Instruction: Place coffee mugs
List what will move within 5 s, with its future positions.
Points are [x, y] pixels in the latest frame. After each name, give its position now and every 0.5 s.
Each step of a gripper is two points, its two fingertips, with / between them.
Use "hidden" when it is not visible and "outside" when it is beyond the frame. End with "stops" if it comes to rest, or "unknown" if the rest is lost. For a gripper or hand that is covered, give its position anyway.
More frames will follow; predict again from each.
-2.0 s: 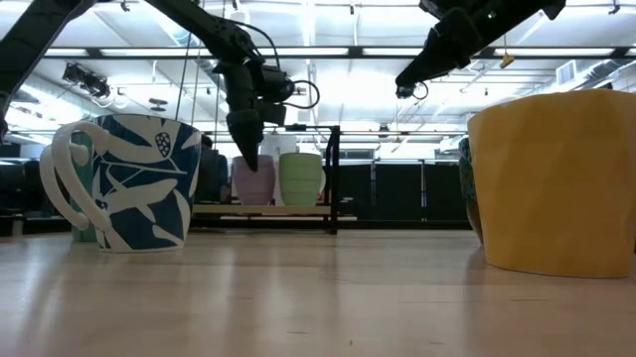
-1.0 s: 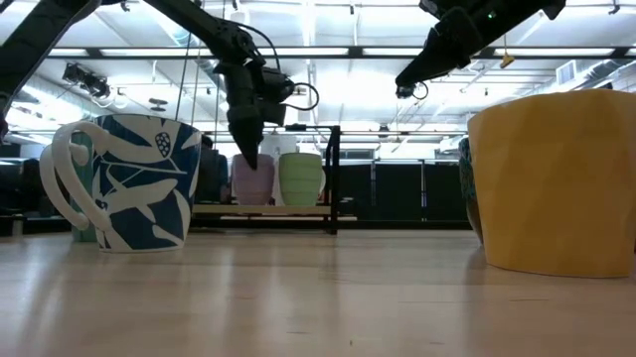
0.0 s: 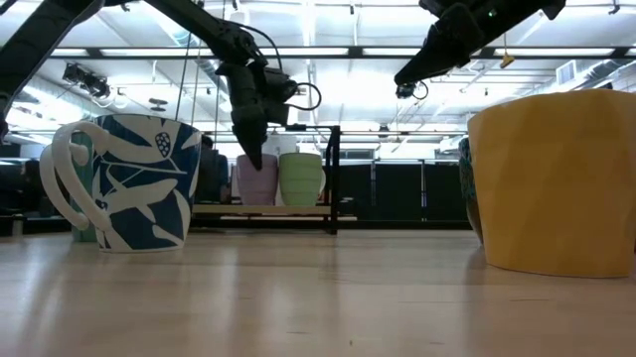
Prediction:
robot's left gripper: [260, 170]/[259, 170] [259, 170]/[259, 169] [262, 163]/[261, 160] [278, 137]/[277, 135] [292, 139]/[286, 139] [297, 163]/[291, 164] [299, 166]/[295, 166] [299, 166]/[298, 166] [299, 166]/[299, 166] stops

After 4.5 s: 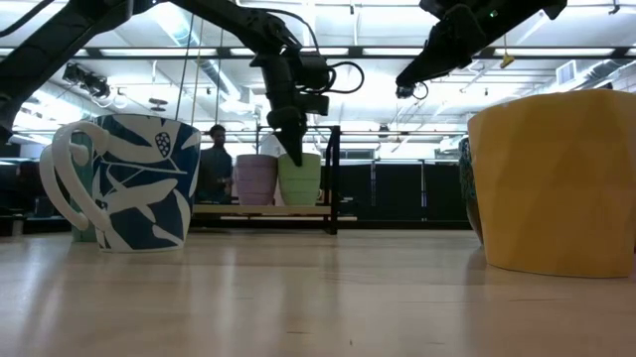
robot's left gripper: [300, 165]/[300, 165] [303, 164]/[303, 165] [304, 164]/[304, 164] [304, 162]/[304, 163] [306, 146]/[306, 146] [281, 108]/[283, 104] [250, 98]/[251, 91] [167, 108]/[171, 101] [126, 113]/[127, 107] [39, 107]/[26, 104] [47, 148]/[34, 148]
robot's right gripper: [397, 81]/[397, 84] [397, 81]/[397, 84] [397, 81]/[397, 84] [397, 82]/[397, 84] [398, 82]/[397, 85] [400, 85]/[399, 87] [400, 100]/[399, 100] [392, 84]/[391, 86] [390, 79]/[389, 82] [391, 78]/[389, 82] [388, 73]/[387, 77]

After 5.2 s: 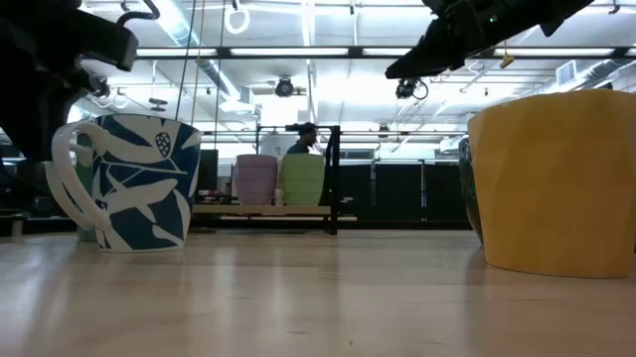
teal mug with white handle: [107, 187] [107, 187] [105, 187] [94, 188] stops
robot's left gripper: [53, 161]/[40, 162] [76, 148]/[63, 147] [52, 178]/[40, 183] [39, 163]/[33, 172] [54, 125]/[58, 126] [146, 122]/[160, 122] [141, 139]/[158, 141] [156, 132]/[176, 131] [152, 136]/[174, 135] [132, 156]/[152, 158] [139, 159]/[156, 162]
robot's right gripper: [388, 71]/[386, 75] [387, 69]/[385, 73] [387, 69]/[385, 73] [387, 68]/[385, 72] [387, 68]/[385, 72] [387, 68]/[385, 72] [383, 66]/[381, 68] [383, 65]/[381, 68] [383, 63]/[380, 65] [379, 67]/[376, 69] [372, 70]/[370, 74]

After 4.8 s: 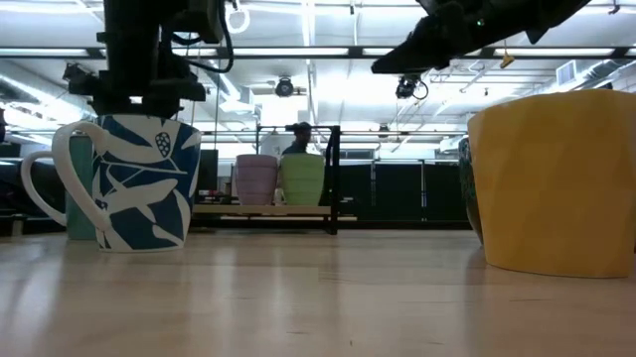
teal mug with white handle: [92, 188] [88, 188] [87, 188] [88, 188] [103, 185] [110, 174] [124, 159] [159, 140] [175, 148] [188, 154] [194, 159]
robot's left gripper: [132, 159]/[151, 162] [139, 162]/[154, 164] [134, 173]/[147, 176] [140, 177]/[151, 180] [141, 180]/[142, 180] [93, 173]/[92, 173] [105, 140]/[102, 140] [141, 123]/[138, 124] [167, 134]/[164, 135] [167, 145]/[164, 145] [176, 148]/[174, 148]
robot's right gripper: [373, 66]/[372, 70] [376, 79]/[374, 83] [375, 75]/[373, 79] [375, 73]/[372, 76] [375, 73]/[372, 76] [375, 73]/[372, 76] [374, 71]/[372, 74] [374, 71]/[372, 75] [374, 71]/[372, 75] [374, 72]/[371, 75] [370, 67]/[367, 70]

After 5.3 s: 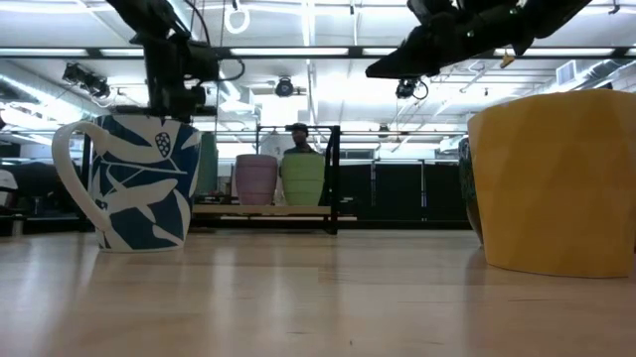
teal mug with white handle: [192, 164] [203, 171] stops
robot's left gripper: [175, 157]/[172, 157] [184, 167]/[182, 167] [188, 163]/[186, 163] [188, 163]/[184, 164] [189, 163]/[183, 164] [192, 162]/[180, 163] [196, 157]/[185, 158] [192, 143]/[181, 143] [191, 132]/[182, 133] [196, 123]/[189, 124] [167, 123]/[174, 126]

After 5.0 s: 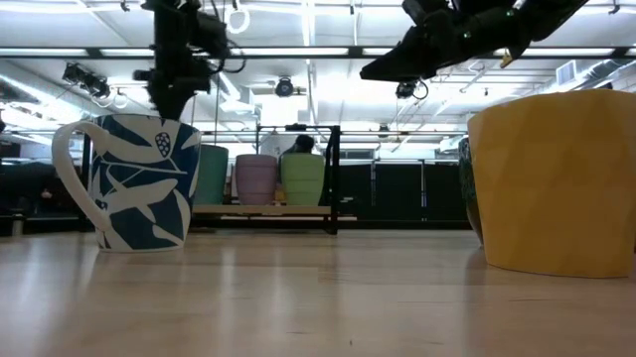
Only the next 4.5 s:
robot's left gripper: [167, 123]/[174, 126] [159, 144]/[167, 147] [168, 147]/[176, 149] [174, 146]/[183, 149] [175, 146]/[183, 149] [175, 150]/[179, 151] [183, 150]/[187, 150] [187, 149]/[192, 150] [179, 150]/[183, 151] [161, 146]/[165, 142]

